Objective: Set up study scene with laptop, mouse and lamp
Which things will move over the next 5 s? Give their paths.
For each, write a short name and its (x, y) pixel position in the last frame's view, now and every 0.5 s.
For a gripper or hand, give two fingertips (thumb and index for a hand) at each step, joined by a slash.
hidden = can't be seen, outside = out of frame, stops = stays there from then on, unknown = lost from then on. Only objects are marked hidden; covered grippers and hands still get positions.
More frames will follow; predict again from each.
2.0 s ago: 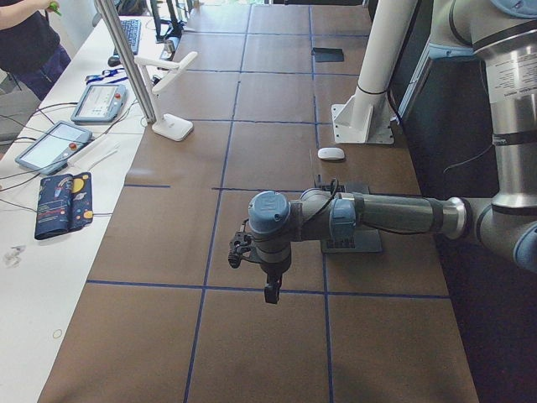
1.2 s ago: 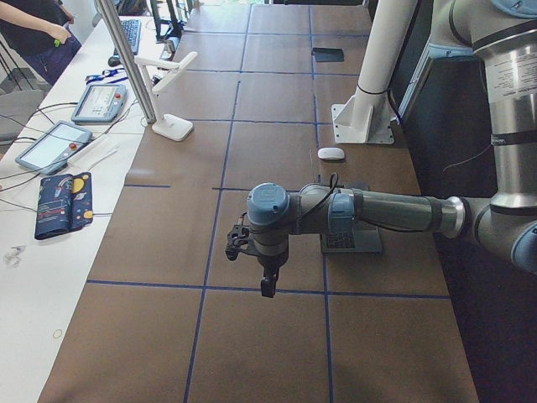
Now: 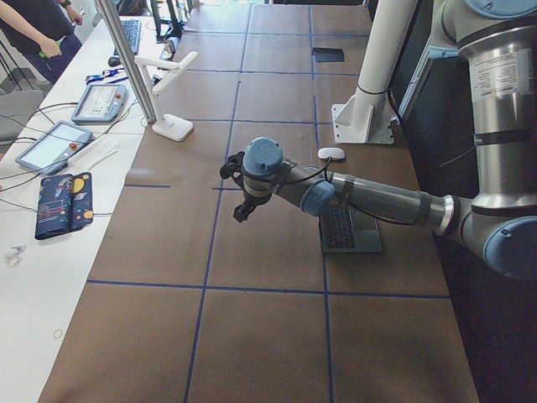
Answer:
grey open laptop: (345, 214) (345, 214) (345, 214) (345, 214) (343, 213) (340, 211) (327, 205) (291, 189) (261, 170) (240, 152) (229, 143)
robot's left gripper: (247, 213)/(267, 194) (275, 173)/(299, 162) (295, 171)/(319, 164) (305, 183)/(327, 176) (308, 189)/(323, 184) (313, 184)/(314, 184) (300, 175)/(302, 175) (270, 150)/(272, 150) (238, 134)/(240, 134) (214, 119)/(215, 119) (205, 112)/(207, 112)

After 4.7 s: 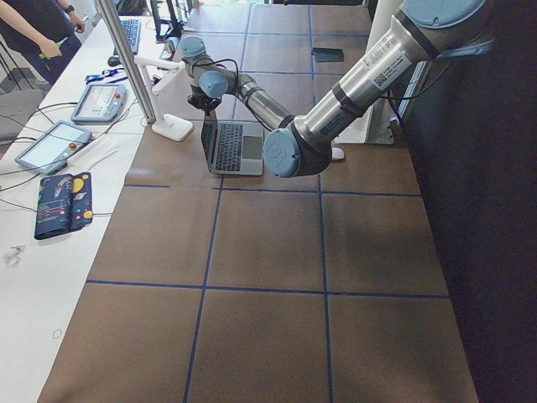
robot's left gripper: (209, 116)/(210, 116) (203, 112)/(209, 112) (197, 114)/(219, 115) (208, 119)/(232, 116) (223, 149)/(239, 134) (227, 202)/(238, 181) (231, 224)/(241, 201) stops
robot's right gripper: (288, 6)/(285, 0) (288, 6)/(285, 0) (288, 6)/(285, 1) (288, 6)/(285, 1) (283, 5)/outside (279, 4)/outside (287, 12)/(287, 7) (301, 30)/(301, 24) (310, 37)/(309, 31) (316, 46)/(315, 40) (319, 48)/(319, 42)

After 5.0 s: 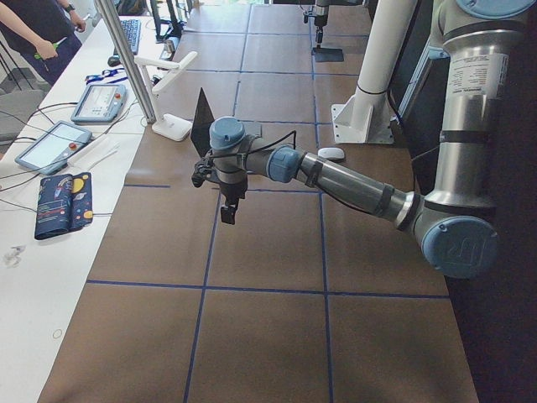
black mouse pad: (328, 55) (328, 55) (328, 55) (329, 56) (322, 61) (311, 69) (299, 77) (275, 89) (251, 101) (233, 109) (233, 110)
robot's left gripper: (232, 223)/(242, 200) (232, 223)/(242, 199) (232, 222)/(242, 199) (232, 223)/(242, 199) (232, 223)/(242, 199) (232, 223)/(242, 199) (232, 223)/(242, 199) (232, 223)/(242, 200) (232, 222)/(241, 199) (235, 218)/(243, 195) (235, 208)/(245, 185)
robot's right gripper: (320, 48)/(319, 42) (323, 51)/(321, 45) (323, 52)/(322, 48) (323, 52)/(322, 50) (322, 52)/(322, 51) (314, 57)/(314, 57) (295, 70)/(295, 70) (264, 87)/(264, 87) (236, 100)/(236, 100) (228, 102)/(230, 101) (228, 89)/(233, 82)

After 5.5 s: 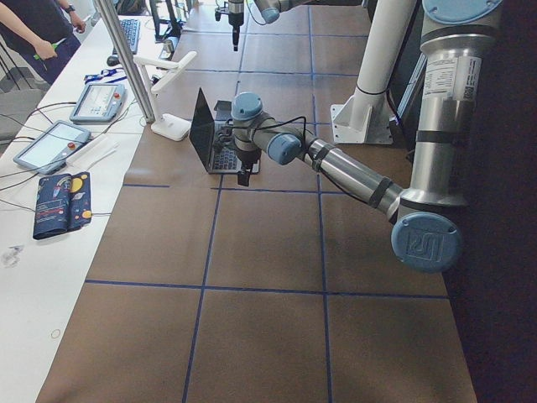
white computer mouse: hidden hidden (331, 154) (331, 154) (331, 154) (331, 154) (331, 154) (319, 143) (299, 127) (280, 110) (263, 104)
hand on the left: (55, 49)/(55, 56) (53, 49)/(53, 57) (46, 54)/(46, 61) (35, 69)/(34, 77) (39, 83)/(38, 91) (47, 81)/(46, 88) (56, 78)/(54, 84) (54, 84)/(52, 89) (47, 94)/(44, 99) (40, 104)/(37, 109) (38, 107)/(34, 111)
hand on the right: (79, 26)/(81, 33) (78, 27)/(81, 34) (78, 30)/(82, 37) (74, 37)/(77, 43) (63, 42)/(66, 47) (62, 51)/(65, 57) (61, 60)/(64, 67) (59, 68)/(62, 74) (56, 74)/(58, 80) (53, 80)/(55, 85) (51, 84)/(52, 89)
robot's left gripper: (247, 185)/(255, 165) (275, 168)/(278, 149) (308, 162)/(308, 145) (324, 161)/(323, 145) (336, 160)/(335, 145) (341, 161)/(340, 146) (339, 161)/(338, 146) (337, 159)/(336, 150) (326, 148)/(326, 138) (294, 122)/(294, 112) (259, 102)/(261, 93)
robot's right gripper: (238, 53)/(239, 45) (258, 22)/(255, 13) (284, 4)/outside (288, 2)/outside stops

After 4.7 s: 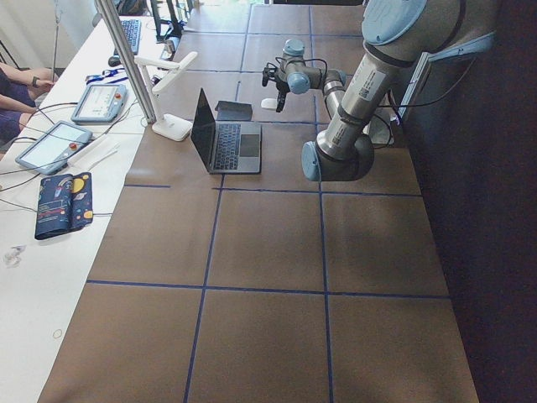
white computer mouse: (273, 104) (256, 104) (240, 104) (234, 104) stops
robot's left gripper: (279, 112)/(280, 103) (251, 101)/(252, 92) (241, 107)/(242, 98) (239, 109)/(241, 101) (238, 107)/(241, 94) (246, 104)/(248, 90) (260, 117)/(263, 101) (251, 145)/(261, 131) (232, 203)/(248, 186) (243, 269)/(256, 242) (264, 297)/(271, 266)

